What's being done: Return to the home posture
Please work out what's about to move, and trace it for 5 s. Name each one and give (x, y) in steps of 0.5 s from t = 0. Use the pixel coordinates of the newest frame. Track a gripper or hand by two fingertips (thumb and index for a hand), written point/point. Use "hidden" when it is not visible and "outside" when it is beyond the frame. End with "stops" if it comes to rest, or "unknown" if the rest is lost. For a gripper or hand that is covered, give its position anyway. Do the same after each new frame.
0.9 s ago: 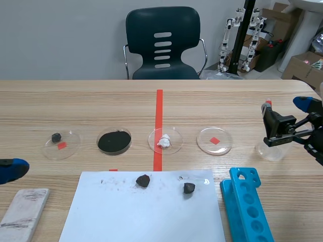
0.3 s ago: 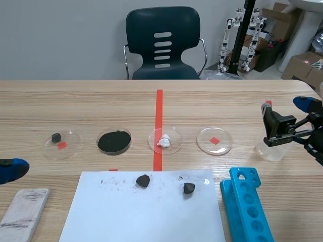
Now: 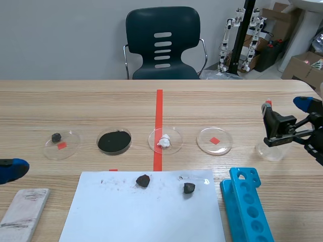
right robot hand: (265, 105)/(295, 100) (270, 99)/(307, 85) (265, 182)/(320, 136) (253, 200)/(321, 140) (252, 201)/(320, 141) (252, 201)/(320, 141) (252, 201)/(320, 141) (251, 203)/(319, 143) stops
robot's right gripper: (268, 107)/(297, 102) (273, 101)/(311, 86) (276, 184)/outside (264, 204)/outside (264, 205)/outside (264, 205)/outside (264, 205)/outside (262, 208)/outside stops

